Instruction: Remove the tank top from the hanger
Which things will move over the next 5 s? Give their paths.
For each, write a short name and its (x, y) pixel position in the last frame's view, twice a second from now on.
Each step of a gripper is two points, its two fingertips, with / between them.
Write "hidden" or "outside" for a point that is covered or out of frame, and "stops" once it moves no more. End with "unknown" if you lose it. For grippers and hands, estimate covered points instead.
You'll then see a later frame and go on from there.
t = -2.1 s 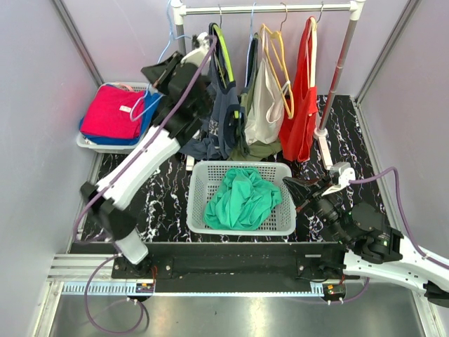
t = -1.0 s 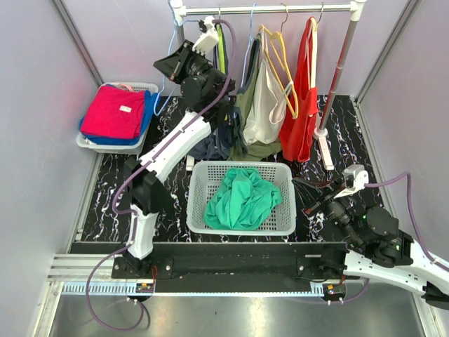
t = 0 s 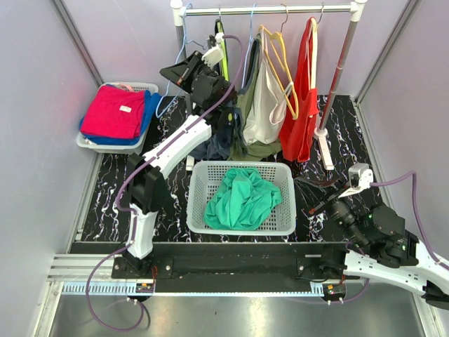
lime green hanger: (224, 67) (227, 62) (228, 61) (229, 60) (229, 60) (229, 60) (229, 59) stops
empty light blue wire hanger: (180, 67) (188, 70) (185, 70) (182, 70) (180, 72) (182, 73) (182, 72) (188, 72) stops
robot's left gripper: (162, 73)/(162, 73) (168, 80)/(170, 81) (149, 76)/(170, 87) (118, 86)/(155, 94) (81, 97)/(126, 102) (75, 108)/(119, 114) (135, 113)/(170, 129) (150, 102)/(179, 111) (131, 100)/(156, 103) (123, 111)/(148, 109) (128, 115)/(153, 113)
robot's right gripper: (295, 177)/(295, 177) (294, 177)/(294, 177) (293, 178)/(293, 178) (277, 168)/(285, 165) (222, 77)/(249, 69) (210, 60)/(232, 53) (215, 78)/(233, 72) (219, 77)/(240, 71) (222, 77)/(243, 71) (223, 92)/(243, 86) (227, 93)/(248, 87)

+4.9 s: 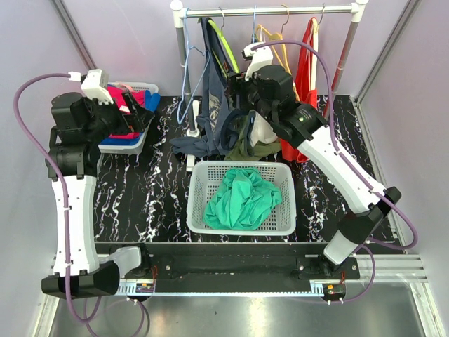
navy tank top: (220, 109) (218, 109) (220, 110) (222, 110) (236, 111) (255, 114) (247, 109) (247, 101) (261, 102) (261, 107) (261, 115)
lime green hanger: (226, 58) (228, 54) (228, 55) (232, 53) (259, 54) (292, 56) (267, 56) (268, 48) (279, 49) (287, 50) (297, 51)
empty light blue wire hanger: (192, 73) (186, 74) (188, 74) (190, 73) (198, 68) (206, 60) (196, 65) (199, 64) (207, 69) (201, 67) (193, 65)
olive green tank top: (253, 112) (253, 112) (254, 112) (255, 112) (267, 115) (287, 118) (281, 112) (281, 112) (282, 107) stops
yellow-orange hanger: (281, 66) (281, 66) (281, 66) (281, 66) (290, 65) (304, 64) (295, 60) (297, 60) stops
light blue wire hanger: (254, 56) (255, 56) (257, 56) (257, 56) (274, 57) (300, 60) (290, 62) stops
red tank top: (300, 102) (300, 102) (300, 102) (300, 102) (303, 101) (307, 100) (307, 100) (308, 99) stops
robot's right gripper: (227, 93)/(247, 87) (235, 93)/(258, 87) (239, 94)/(261, 89) (240, 93)/(243, 92) (275, 93)/(278, 93) (301, 91)/(304, 91) (280, 88)/(282, 88) (284, 81)/(286, 81) (301, 96)/(304, 95) (317, 96)/(320, 94) (367, 103)/(370, 99)

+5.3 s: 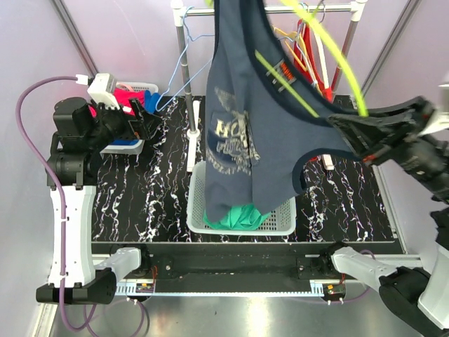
navy tank top: (261, 119) (256, 146) (251, 172) (246, 195) (241, 193) (235, 191) (232, 187) (229, 183) stops
lime green hanger: (303, 53) (281, 89) (258, 125) (239, 157) (227, 159) (221, 160) (218, 157) (214, 153) (210, 149) (212, 151) (212, 152)
empty light blue wire hanger: (187, 65) (191, 63) (194, 61) (196, 60) (203, 64) (200, 67) (201, 68) (202, 68) (204, 69) (201, 67) (199, 65)
robot's left gripper: (137, 118)/(161, 119) (147, 120)/(164, 135) (182, 116)/(197, 137) (192, 122)/(205, 146) (213, 137)/(216, 148) (213, 145)/(213, 148) (205, 126)/(206, 128) (198, 115)/(199, 117) (195, 135)/(196, 137) (195, 136)/(196, 138) (200, 139)/(201, 141)
robot's right gripper: (330, 111)/(332, 109) (294, 164)/(296, 162) (288, 175)/(289, 173) (281, 179)/(282, 176) (274, 175)/(275, 173) (272, 170)/(274, 167) (287, 152)/(305, 144) (282, 157)/(296, 154) (276, 141)/(285, 139) (281, 141)/(281, 141) (289, 150)/(290, 150)

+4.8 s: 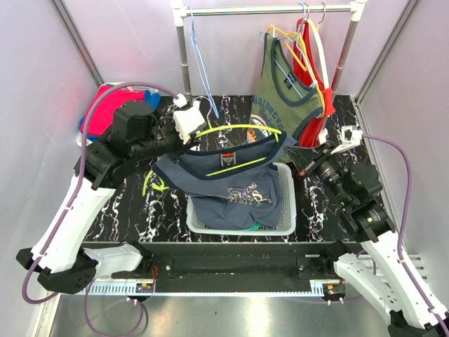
robot's left gripper: (198, 138)/(199, 140) (196, 137)/(197, 138) (196, 136)/(197, 138) (196, 136)/(197, 138) (196, 136)/(197, 138) (196, 136)/(197, 138) (196, 136)/(197, 138) (197, 137)/(198, 139) (195, 140)/(196, 142) (189, 142)/(190, 144) (188, 126)/(189, 128)
robot's right gripper: (288, 147)/(288, 147) (279, 154)/(289, 154) (273, 156)/(278, 154) (277, 154)/(277, 154) (283, 163)/(290, 161) (267, 162)/(276, 158) (267, 153)/(268, 153) (285, 163)/(285, 163) (303, 160)/(303, 160) (296, 162)/(296, 162) (287, 167)/(298, 160)

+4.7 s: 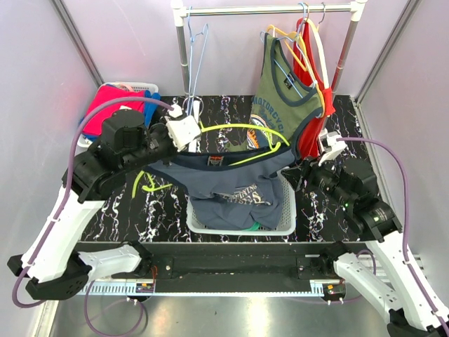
navy tank top: (229, 187) (229, 187) (229, 190) (230, 195) (230, 195) (231, 194) (228, 196) (227, 199) (229, 201) (229, 199) (228, 194)
lime green hanger: (210, 152) (208, 152) (206, 155) (206, 163) (205, 162) (207, 159) (209, 158) (215, 164) (225, 173) (227, 171) (252, 171)
robot's left gripper: (190, 137)/(191, 139) (187, 130)/(188, 132) (184, 139)/(185, 141) (183, 143)/(183, 145) (182, 140)/(182, 142) (182, 141)/(183, 143) (182, 140)/(183, 142) (201, 137)/(201, 138) (219, 148)/(219, 150) (222, 144)/(222, 146) (208, 110)/(222, 144)
robot's right gripper: (283, 172)/(293, 168) (291, 165)/(307, 156) (275, 171)/(288, 160) (275, 180)/(279, 173) (276, 183)/(279, 178) (288, 174)/(288, 174) (283, 180)/(285, 179) (294, 186)/(306, 172) (285, 183)/(295, 168) (282, 183)/(285, 177) (299, 183)/(299, 183)

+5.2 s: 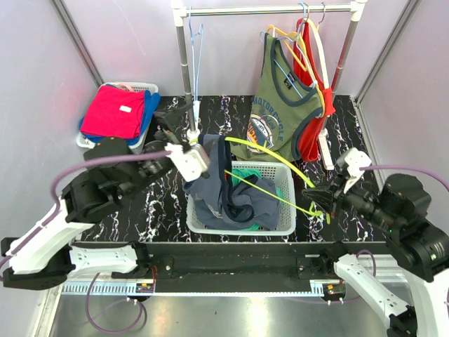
navy tank top: (227, 192) (230, 191) (231, 188) (231, 188) (231, 188) (227, 186) (232, 192) (235, 196) (236, 199) (238, 203) (238, 204)
lime green hanger: (261, 171) (269, 170) (271, 165) (269, 166) (270, 167) (280, 171) (304, 154) (301, 121) (281, 93) (262, 66) (239, 62)
robot's left gripper: (193, 104)/(214, 139) (191, 131)/(209, 152) (202, 147)/(214, 165) (214, 140)/(223, 152) (219, 144)/(219, 144) (191, 120)/(191, 120) (222, 144)/(222, 144) (225, 158)/(225, 158) (214, 187)/(214, 187) (215, 199)/(216, 201) (215, 160)/(227, 185)
robot's right gripper: (306, 187)/(306, 187) (317, 189)/(317, 189) (320, 185)/(320, 185) (317, 185)/(317, 185) (318, 186)/(318, 186) (327, 196)/(327, 196) (360, 206)/(360, 206) (334, 145)/(334, 145) (305, 110)/(305, 110) (294, 91)/(294, 91) (270, 81)/(270, 81)

